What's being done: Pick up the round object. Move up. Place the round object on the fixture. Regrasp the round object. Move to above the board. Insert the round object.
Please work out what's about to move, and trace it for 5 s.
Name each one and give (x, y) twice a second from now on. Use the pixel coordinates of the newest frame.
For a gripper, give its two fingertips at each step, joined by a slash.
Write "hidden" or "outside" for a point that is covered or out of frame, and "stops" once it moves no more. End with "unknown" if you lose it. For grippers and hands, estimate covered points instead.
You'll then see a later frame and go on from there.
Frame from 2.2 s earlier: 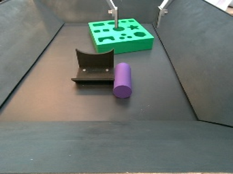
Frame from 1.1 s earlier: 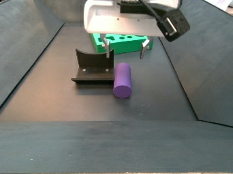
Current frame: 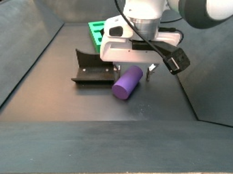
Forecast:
purple cylinder: (127, 82) (128, 83) (128, 83) (128, 83) (128, 82) (129, 70) (129, 56) (131, 32) (123, 22) (112, 16) (100, 12)
gripper: (120, 78)/(145, 79) (120, 78)/(145, 82) (126, 79)/(138, 82) (127, 80)/(138, 82) (127, 78)/(138, 80) (127, 66)/(138, 69) (127, 55)/(140, 57) (129, 35)/(143, 38) (121, 19)/(136, 20) (108, 14)/(122, 15) (97, 13)/(110, 15)

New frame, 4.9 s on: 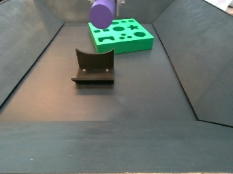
purple cylinder: (103, 12) (93, 14) (91, 20) (92, 23) (93, 37) (94, 56) (94, 60) stops
gripper: (98, 13)/(112, 15) (88, 16)/(102, 18) (86, 17)/(100, 18) (86, 16)/(100, 16) (88, 28)/(101, 28) (88, 50)/(100, 49) (88, 51)/(100, 51) (80, 49)/(106, 49) (76, 30)/(104, 29) (74, 11)/(104, 10) (77, 5)/(106, 3)

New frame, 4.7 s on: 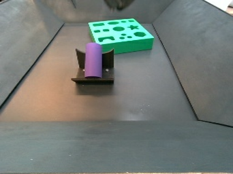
purple cylinder: (94, 60) (94, 60) (94, 60) (94, 60) (94, 60) (94, 60) (94, 60) (94, 60) (94, 60) (94, 60) (98, 54)
gripper: (76, 5)/(106, 3) (76, 6)/(106, 3) (76, 8)/(107, 4) (76, 7)/(108, 5) (76, 6)/(109, 4) (76, 4)/(109, 3) (79, 20)/(110, 17) (82, 41)/(111, 39) (83, 56)/(110, 54) (83, 59)/(109, 57) (92, 54)/(104, 52)

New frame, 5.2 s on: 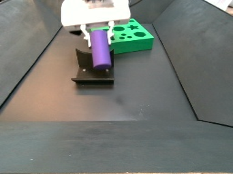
purple cylinder: (100, 50) (106, 31) (111, 13) (117, 1) hidden hidden hidden hidden hidden hidden hidden
gripper: (94, 49)/(107, 48) (100, 30)/(113, 29) (103, 10)/(117, 9) outside outside outside outside outside outside outside outside

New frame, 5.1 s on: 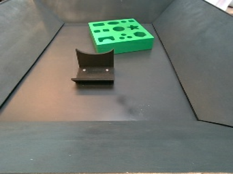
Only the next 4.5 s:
purple cylinder: hidden (122, 0) (121, 2) (119, 4) (118, 7) (117, 11) (117, 16) (118, 17) (122, 23) (124, 25)
green board with shaped holes: (121, 36) (121, 36) (121, 36) (121, 36) (121, 36) (121, 36) (121, 36) (122, 36) (125, 36) (127, 36)
gripper: outside outside outside outside (112, 2)/(122, 1) (111, 8)/(120, 7) (111, 12)/(120, 11) (113, 13)/(122, 12) (116, 19)/(125, 18) (121, 23)/(129, 23)

